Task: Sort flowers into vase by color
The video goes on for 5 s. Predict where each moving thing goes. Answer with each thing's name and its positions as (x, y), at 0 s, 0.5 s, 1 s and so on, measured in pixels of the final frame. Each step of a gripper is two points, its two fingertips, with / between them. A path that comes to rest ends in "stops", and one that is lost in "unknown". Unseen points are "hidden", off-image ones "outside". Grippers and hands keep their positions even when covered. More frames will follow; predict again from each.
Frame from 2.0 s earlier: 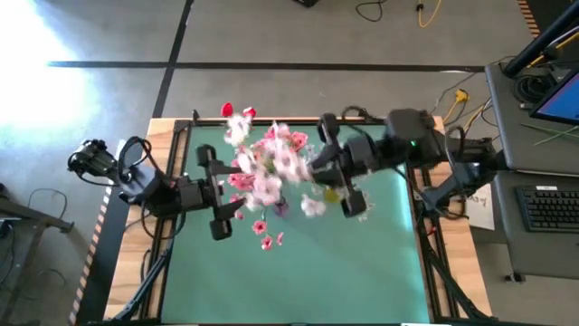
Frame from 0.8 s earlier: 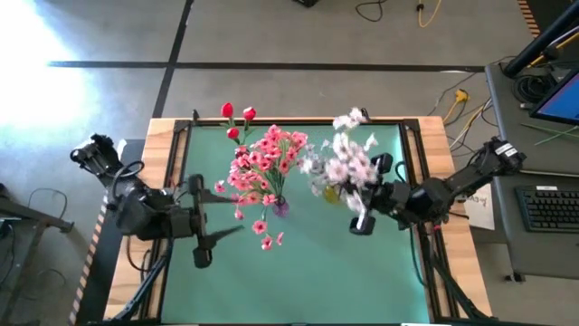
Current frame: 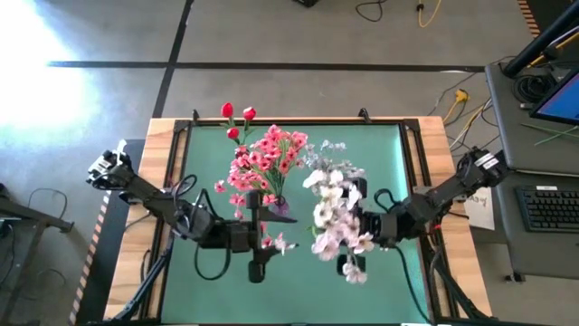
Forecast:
pale pink-white flower bunch: (333, 222) (324, 228) (317, 199) (349, 198) (356, 209) (359, 212) (356, 213) (342, 209) (334, 195) (332, 184) (333, 180)
robot's left gripper: (296, 222)/(296, 243) (309, 213)/(310, 231) (308, 220)/(308, 220) (307, 211)/(307, 211) (307, 209)/(307, 209) (303, 205)/(304, 210) (272, 190)/(273, 200) (242, 171)/(243, 181) (234, 167)/(235, 176) stops
robot's right gripper: (322, 219)/(322, 218) (312, 224)/(312, 223) (310, 204)/(310, 204) (320, 202)/(326, 191) (318, 206)/(324, 193) (326, 196)/(327, 195) (338, 202)/(339, 201) (331, 212)/(332, 211) (329, 195)/(329, 194) (330, 184)/(331, 184) (333, 181)/(333, 180)

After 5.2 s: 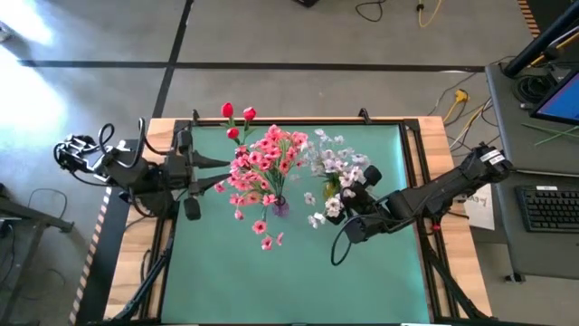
pale pink-white flower bunch: (333, 178) (332, 177) (331, 176) (331, 176) (330, 175) (330, 175) (331, 176) (334, 178) (336, 181) (339, 186) (338, 189)
robot's right gripper: (333, 179)/(333, 179) (333, 177)/(333, 177) (332, 177)/(332, 177) (331, 178)/(331, 178) (331, 178)/(332, 178) (328, 180)/(333, 175) (326, 181)/(334, 172) (332, 184)/(343, 171) (339, 193)/(351, 176) (346, 195)/(358, 177) (358, 202)/(368, 183)

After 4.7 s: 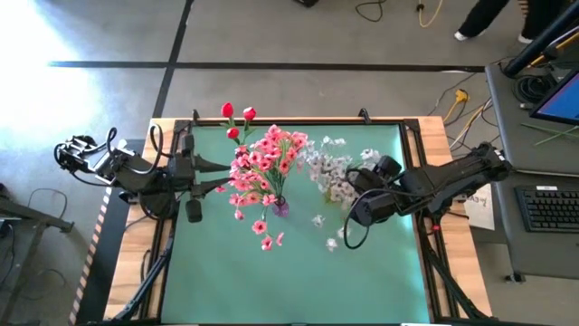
robot's left gripper: (231, 170)/(232, 178) (231, 170)/(232, 178) (227, 177)/(228, 185) (213, 217)/(211, 226) (216, 228)/(214, 236) (212, 210)/(211, 215) (205, 196)/(204, 198) (208, 189)/(208, 192) (210, 177)/(211, 179) (204, 168)/(205, 170) (204, 169)/(204, 171)
robot's right gripper: (352, 197)/(363, 178) (363, 206)/(372, 187) (364, 193)/(370, 170) (383, 191)/(383, 166) (386, 199)/(384, 177) (390, 209)/(382, 186) (379, 217)/(371, 194) (377, 216)/(368, 193) (364, 204)/(358, 182) (358, 199)/(353, 177) (366, 202)/(359, 180)

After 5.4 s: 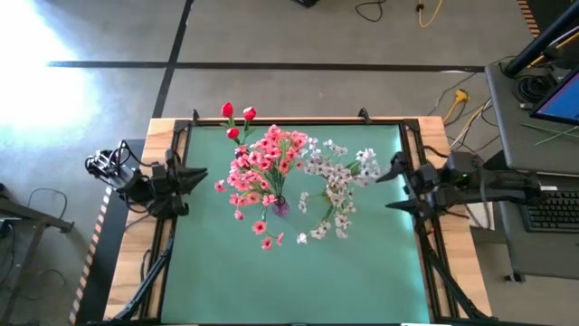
robot's left gripper: (207, 172)/(207, 174) (209, 173)/(209, 175) (215, 180)/(216, 183) (222, 188)/(222, 190) stops
robot's right gripper: (384, 204)/(374, 182) (401, 204)/(391, 182) (383, 212)/(375, 191) (368, 207)/(364, 188) stops

